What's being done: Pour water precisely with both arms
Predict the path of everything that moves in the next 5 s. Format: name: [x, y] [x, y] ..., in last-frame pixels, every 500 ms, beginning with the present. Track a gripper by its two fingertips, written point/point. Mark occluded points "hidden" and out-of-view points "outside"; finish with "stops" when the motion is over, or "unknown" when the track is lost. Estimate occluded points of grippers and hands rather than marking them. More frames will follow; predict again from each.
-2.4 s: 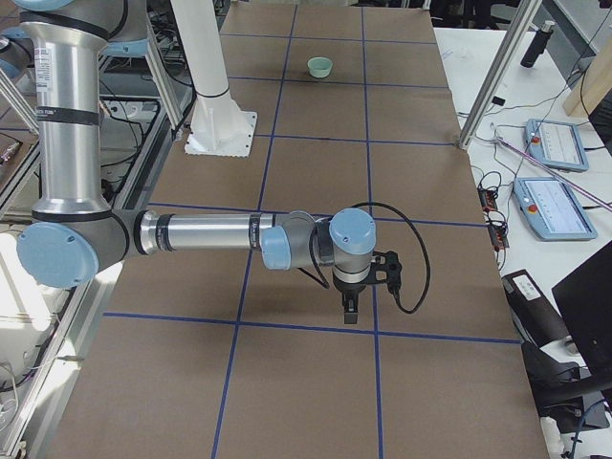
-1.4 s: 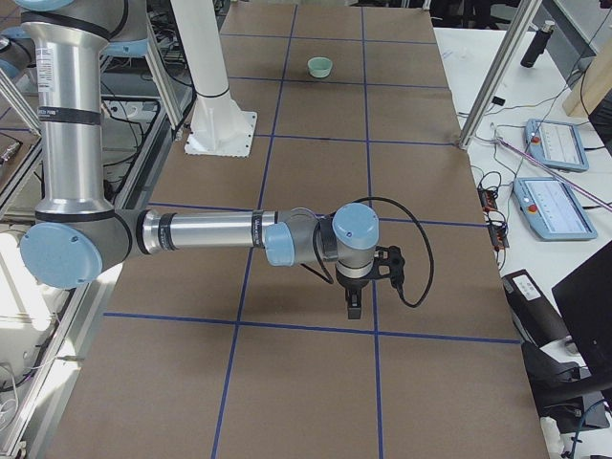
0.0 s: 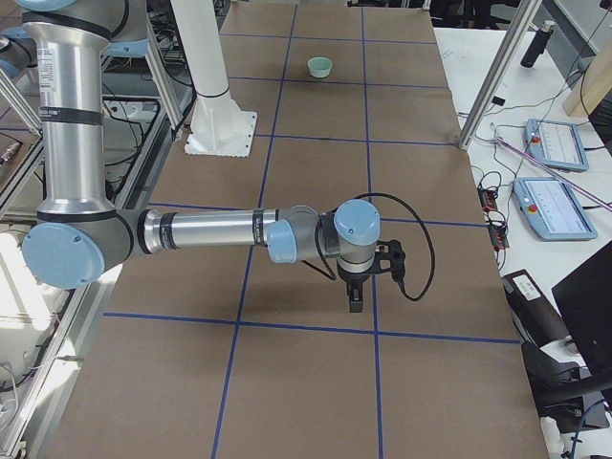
pale green bowl: [319, 67] [319, 67] [319, 67] [318, 67] [316, 68] [314, 69] [320, 72] [332, 88] [346, 109] [343, 122] [339, 134]
robot's left gripper: [351, 2]/[348, 9] [345, 20]/[343, 27] [336, 42]/[333, 51] [325, 55]/[321, 64] [321, 59]/[318, 66] [316, 66]/[316, 66] [320, 68]/[320, 69] [338, 77]/[337, 77] [347, 102]/[347, 102] [340, 127]/[340, 127] [340, 127]/[339, 131]

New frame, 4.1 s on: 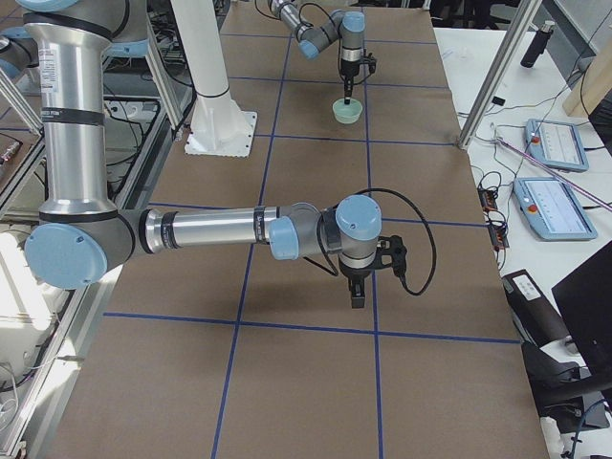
pale green bowl: [347, 111] [343, 123] [338, 136] stops
robot's left gripper: [347, 105]/[347, 106] [340, 128]/[340, 128] [340, 126]/[340, 131] [357, 93]/[357, 102] [364, 41]/[361, 48] [353, 6]/[348, 14] outside/[335, 2] stops
robot's right gripper: [353, 268]/[356, 300] [354, 264]/[357, 297] [355, 262]/[357, 295] [354, 253]/[357, 285] [347, 227]/[347, 257] [340, 197]/[335, 224] [330, 184]/[320, 204] [321, 189]/[308, 204] [324, 199]/[309, 212] [322, 204]/[305, 216] [321, 216]/[303, 227]

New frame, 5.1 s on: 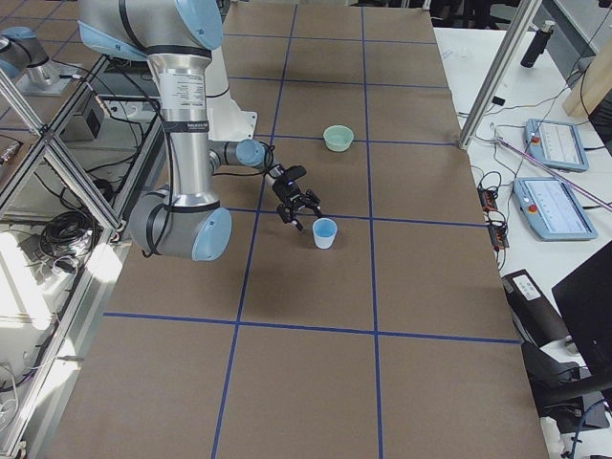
light blue cup: [324, 232] [325, 233] [326, 234] [327, 235] [328, 236] [330, 233] [335, 223] [339, 209] [343, 190] [346, 172] [342, 157]
robot's right gripper: [321, 218]/[303, 230] [327, 225]/[308, 236] [338, 225]/[319, 236] [339, 232]/[319, 242] [338, 237]/[321, 246] [343, 237]/[327, 245] [346, 225]/[331, 234] [351, 210]/[338, 219] [355, 190]/[348, 201] [354, 166]/[353, 178] [345, 150]/[348, 163]

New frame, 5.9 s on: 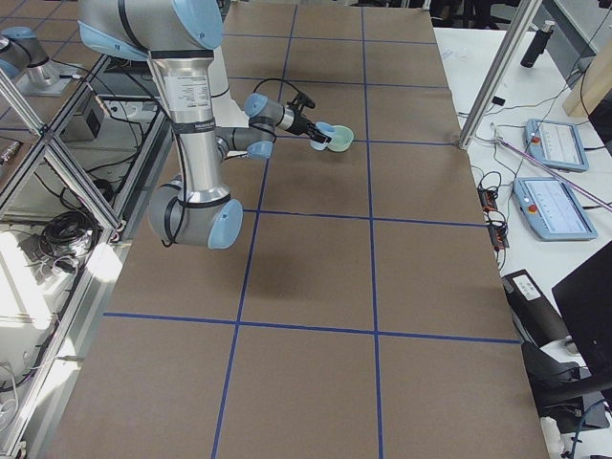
robot's right gripper: [319, 132]/[328, 140] [320, 134]/[330, 141] [326, 130]/[336, 137] stops

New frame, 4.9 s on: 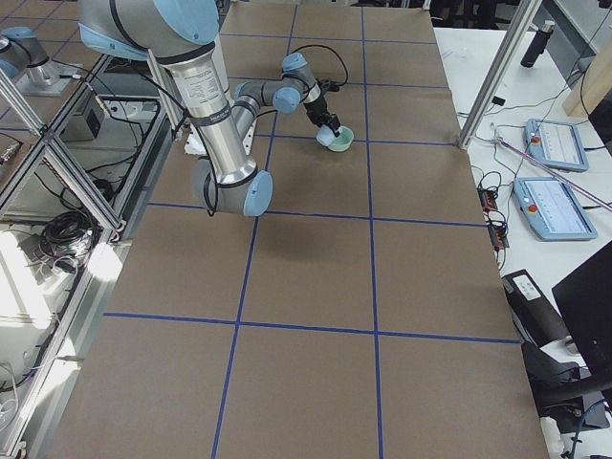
light blue cup: [327, 135] [329, 128] [332, 123] [343, 125] [353, 128] [361, 143] [365, 178] [368, 213] [369, 234] [365, 251] [361, 270]
robot's right gripper: [325, 133]/[337, 136] [326, 129]/[338, 133] [330, 117]/[340, 123] [337, 110]/[345, 120] [353, 113]/[357, 125] [368, 141]/[368, 153] [379, 177]/[374, 191] [377, 213]/[370, 227] [376, 240]/[367, 254] [373, 263]/[363, 276] [369, 268]/[359, 280]

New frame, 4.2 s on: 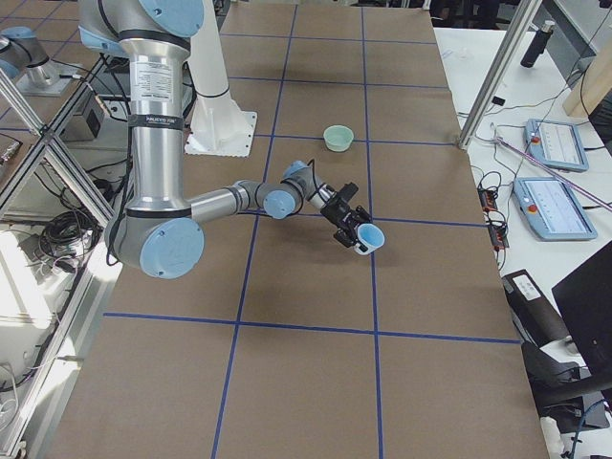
light blue cup: [368, 239] [363, 258] [360, 270] [359, 270] [357, 271] [357, 271] [357, 271] [357, 271] [357, 271] [357, 271] hidden
robot's left gripper: outside/[334, 4] outside/[334, 4] outside/[335, 4] outside/[335, 3] outside/[336, 3] outside/[336, 3] outside/[337, 3] outside/[337, 3] outside/[337, 2] outside/[342, 0] outside
robot's right gripper: [375, 250]/[365, 263] [372, 267]/[361, 279] [368, 267]/[358, 279] [368, 263]/[355, 279] [367, 268]/[353, 284] [370, 258]/[356, 275] [373, 255]/[359, 273] [381, 239]/[369, 256] [386, 231]/[380, 247] [391, 244]/[395, 266] [374, 278]/[388, 306]

